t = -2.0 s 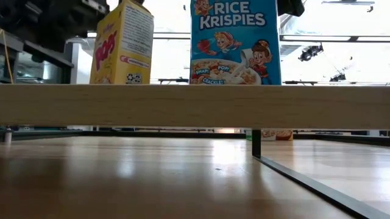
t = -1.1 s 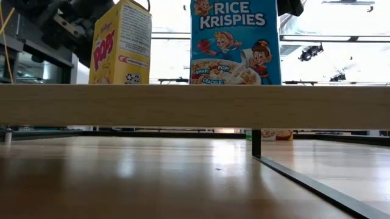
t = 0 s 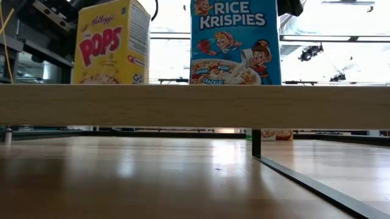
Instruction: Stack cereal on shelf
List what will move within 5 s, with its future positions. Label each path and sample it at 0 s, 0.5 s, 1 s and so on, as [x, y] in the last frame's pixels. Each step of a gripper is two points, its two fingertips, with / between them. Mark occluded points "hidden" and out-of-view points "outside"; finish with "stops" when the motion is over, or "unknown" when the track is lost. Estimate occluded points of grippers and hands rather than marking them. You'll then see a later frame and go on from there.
yellow Corn Pops box: [112, 54] [108, 55] [107, 55] [107, 55] [113, 55] [123, 54] [127, 54] [130, 55] stops
left gripper: [91, 70]/[125, 58] [82, 67]/[119, 55] [55, 70]/[95, 70] [49, 72]/[87, 74] [65, 77]/[98, 72] [85, 84]/[113, 70] [99, 61]/[124, 51] [113, 38]/[135, 31] [116, 21]/[142, 15] [118, 12]/[146, 7] [119, 11]/[146, 6]
right gripper: [259, 24]/[271, 24] [259, 24]/[271, 24] [259, 24]/[271, 24] [259, 24]/[271, 24] [259, 24]/[271, 24] [259, 24]/[271, 24] [259, 41]/[276, 43] [259, 58]/[281, 61] [266, 90]/[285, 93] [271, 109]/[289, 110] [275, 114]/[285, 114]

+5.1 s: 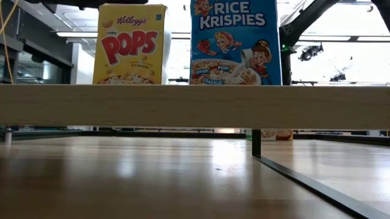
yellow Corn Pops box: [280, 120] [277, 81] [275, 42] [272, 4] [211, 30] [185, 18] [184, 22] [178, 16] [169, 3] [166, 1] hidden
left gripper: [119, 11]/[146, 6] [120, 15]/[145, 9] [121, 20]/[144, 12] [122, 24]/[143, 15] [129, 17]/[148, 10] [139, 15]/[157, 6] [149, 15]/[165, 3] [152, 12]/[168, 0] [149, 9]/[165, 0] [144, 9]/[159, 0] outside
right gripper: [275, 114]/[284, 114] [273, 77]/[281, 77] [270, 40]/[278, 40] [267, 3]/[275, 3] [212, 23]/[221, 26] [194, 10]/[202, 13] [194, 12]/[202, 15] [192, 6]/[204, 12] outside outside outside

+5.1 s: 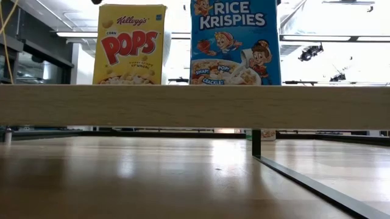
yellow Corn Pops box: hidden hidden hidden hidden [125, 0] [125, 0] hidden hidden [100, 0] [110, 3] [112, 15]
left gripper: outside outside [107, 21]/[116, 0] [107, 29]/[119, 3] [107, 36]/[121, 7] [108, 37]/[122, 8] [104, 23]/[119, 0] outside outside outside outside

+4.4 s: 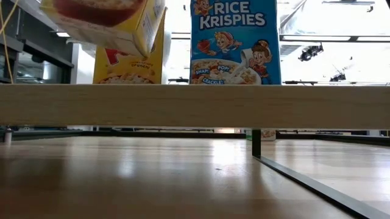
yellow Corn Pops box: [110, 0] [112, 13] [114, 26] [125, 36] [125, 35] [125, 35] [122, 36] [113, 38] [105, 40] stops

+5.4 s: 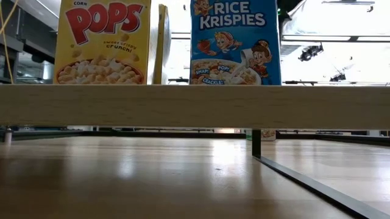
right gripper: [244, 79]/[271, 79] [244, 97]/[271, 97] [244, 105]/[270, 105] [245, 109]/[269, 109] [247, 109]/[268, 109] [249, 109]/[267, 109] [249, 109]/[267, 109] [249, 109]/[267, 109] [248, 109]/[266, 109] [246, 109]/[265, 109] [244, 109]/[263, 109]

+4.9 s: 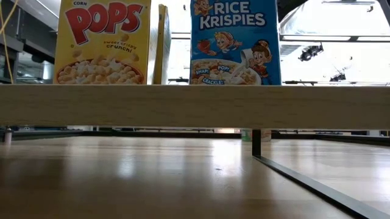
green cereal box: [255, 119] [252, 119] [252, 119] [252, 119] [252, 119] [252, 119] hidden hidden [185, 18] [170, 0] [168, 0]
right gripper: [245, 109]/[263, 109] [242, 109]/[260, 109] [242, 109]/[260, 109] [242, 110]/[260, 110] [244, 112]/[259, 112] [246, 113]/[258, 113] [239, 94]/[251, 94] [218, 56]/[230, 56] outside outside outside

